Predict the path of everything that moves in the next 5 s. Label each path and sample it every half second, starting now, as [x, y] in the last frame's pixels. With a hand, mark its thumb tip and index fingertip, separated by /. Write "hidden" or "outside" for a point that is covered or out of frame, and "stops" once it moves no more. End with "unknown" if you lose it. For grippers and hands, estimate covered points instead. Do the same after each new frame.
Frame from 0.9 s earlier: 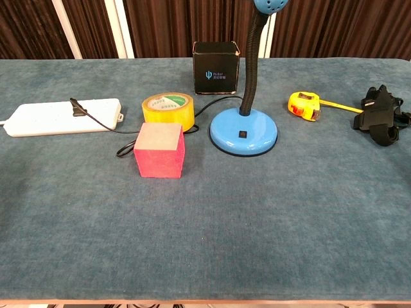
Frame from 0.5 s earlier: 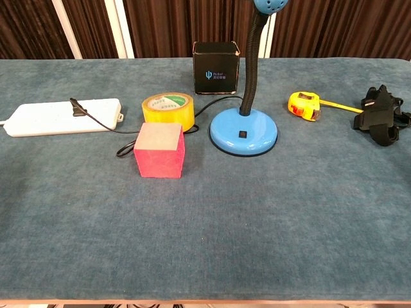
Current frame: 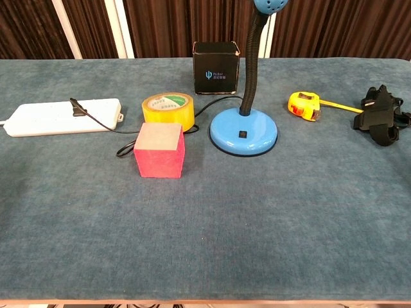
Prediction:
five-fingered robot hand: outside outside [410, 144]/[396, 85] [333, 163]/[306, 110] [284, 169]/[261, 120] [271, 175]/[250, 129] [265, 176]/[242, 133] [261, 178]/[241, 134] [266, 187]/[243, 137] [275, 170]/[253, 123] [344, 139]/[317, 87]

